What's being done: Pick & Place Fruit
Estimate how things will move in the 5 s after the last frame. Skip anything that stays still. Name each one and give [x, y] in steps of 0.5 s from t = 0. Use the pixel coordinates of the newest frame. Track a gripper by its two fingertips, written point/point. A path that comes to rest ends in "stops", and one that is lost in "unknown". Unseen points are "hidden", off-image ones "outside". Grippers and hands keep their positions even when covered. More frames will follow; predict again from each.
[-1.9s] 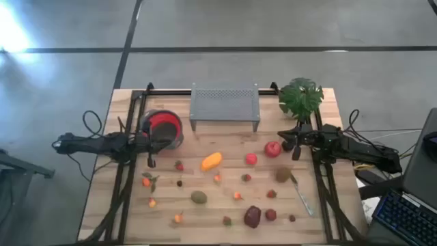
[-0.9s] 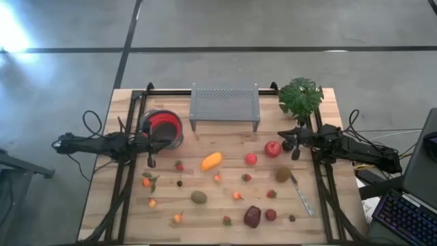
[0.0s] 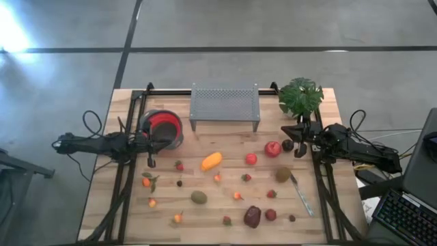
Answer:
robot's left gripper: [173, 143]/[173, 144] [173, 143]/[173, 144] [173, 142]/[173, 144] [169, 136]/[169, 138] [172, 138]/[172, 140] [171, 135]/[171, 145] [158, 140]/[161, 149] [155, 145]/[157, 154] [156, 143]/[157, 152] [158, 143]/[159, 152] [159, 146]/[159, 149]
robot's right gripper: [281, 128]/[281, 128] [278, 130]/[278, 130] [266, 130]/[266, 130] stops

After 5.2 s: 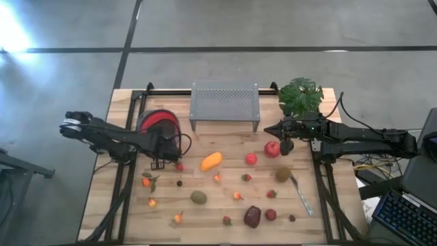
red and gray colander: [158, 129] [154, 129] [159, 106] [181, 90] [198, 81] [207, 83] [208, 87] [210, 91] stops
robot's left gripper: [159, 147]/[159, 147] [154, 145]/[154, 145] [161, 126]/[161, 127] [181, 109]/[181, 109] [194, 97]/[194, 99] [198, 100]/[198, 101] [200, 105]/[200, 106] [202, 107]/[201, 109] [202, 103]/[200, 111] [201, 96]/[200, 107] [187, 107]/[191, 118]

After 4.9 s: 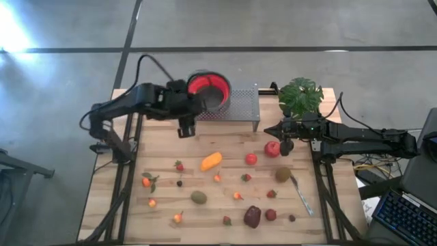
silver table knife: [301, 194] [301, 194] [301, 194] [301, 194] [301, 194] hidden hidden hidden hidden [298, 187] [296, 178]
robot's left gripper: [191, 104]/[194, 116] [189, 125]/[193, 136] [188, 133]/[191, 144] [180, 133]/[183, 144] [181, 136]/[183, 147] [184, 141]/[185, 152] stops
robot's right gripper: [263, 131]/[263, 131] [262, 137]/[262, 137] [262, 146]/[262, 146] [280, 167]/[280, 167] [302, 189]/[302, 189] [303, 198]/[309, 194] [301, 198]/[307, 193] [299, 200]/[303, 197] [301, 198]/[301, 198] [304, 193]/[305, 192] [297, 183]/[298, 183]

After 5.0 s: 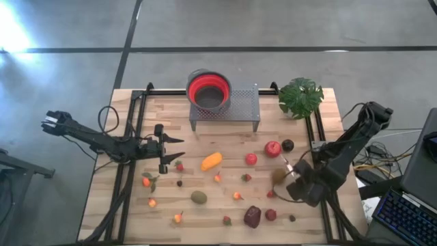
silver table knife: [296, 178] [281, 159] [265, 130] [254, 109] [244, 101] stops
robot's right gripper: [297, 183]/[298, 183] [283, 164]/[284, 164] [265, 134]/[266, 134] [256, 112]/[257, 111] [243, 104]/[243, 104] [242, 105]/[243, 105] [243, 105]/[247, 104] [244, 95]/[249, 93] [257, 108]/[260, 106] [275, 124]/[276, 123] [283, 122]/[284, 122]

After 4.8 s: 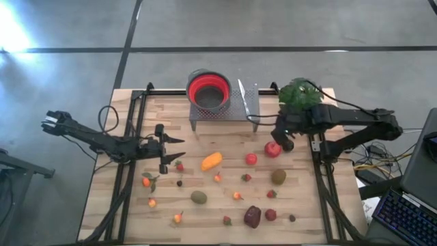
red strawberry: [179, 165] [179, 165] [179, 165] hidden hidden hidden hidden hidden hidden [199, 140] hidden
robot's left gripper: [185, 142]/[186, 153] [181, 141]/[182, 151] [182, 150]/[182, 160] [180, 156]/[179, 166] [180, 160]/[178, 170] [181, 163]/[179, 172] [181, 164]/[179, 171] [181, 164]/[179, 171] [186, 151]/[185, 157] [202, 114]/[204, 121] [212, 74]/[217, 81]
robot's right gripper: [284, 123]/[285, 122] [278, 125]/[278, 125] [274, 127]/[274, 127] stops

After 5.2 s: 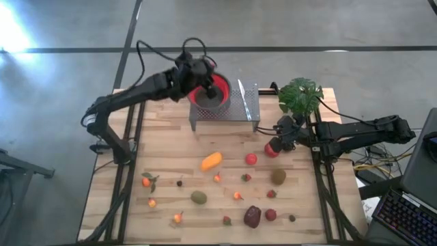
robot's left gripper: [207, 65]/[212, 71] [208, 77]/[212, 82] [210, 88]/[214, 94] [210, 88]/[214, 94] [210, 81]/[215, 89] [202, 76]/[207, 85] [190, 88]/[195, 99] [181, 117]/[185, 128] [168, 147]/[171, 158] [174, 166]/[179, 175] [177, 176]/[183, 184]

